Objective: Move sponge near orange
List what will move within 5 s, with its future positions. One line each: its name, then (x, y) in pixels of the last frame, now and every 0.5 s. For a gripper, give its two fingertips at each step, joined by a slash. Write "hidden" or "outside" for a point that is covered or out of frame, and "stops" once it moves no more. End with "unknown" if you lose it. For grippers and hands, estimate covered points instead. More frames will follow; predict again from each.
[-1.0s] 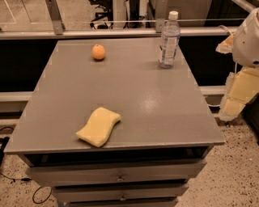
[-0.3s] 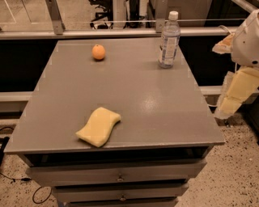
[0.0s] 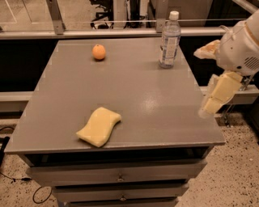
yellow sponge: (99, 127) (99, 127) (99, 127) (99, 127) (99, 127) (99, 127) (97, 126) (98, 122) (108, 113) (107, 110) (107, 98)
robot gripper: (195, 54)/(203, 116) (162, 64)/(173, 123) (137, 74)/(149, 130) (122, 83)/(130, 136) (114, 87)/(120, 139) (109, 97)/(114, 139) (109, 105)/(111, 129) (113, 107)/(113, 118) (124, 101)/(123, 111) (123, 99)/(122, 108) (123, 88)/(121, 97)

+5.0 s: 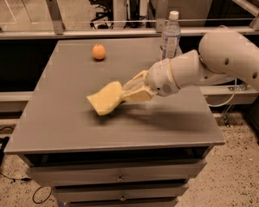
yellow sponge: (107, 98) (107, 77) (106, 62) (107, 57) (108, 57) (111, 58) (113, 59) stops
robot gripper: (123, 88)/(121, 97) (122, 68)/(120, 77) (120, 54)/(118, 61) (121, 50)/(118, 58) (121, 50)/(118, 58) (123, 51)/(120, 59) (125, 52)/(122, 59) (131, 47)/(122, 67) (139, 39)/(122, 74) (142, 40)/(129, 80) (145, 40)/(136, 85)

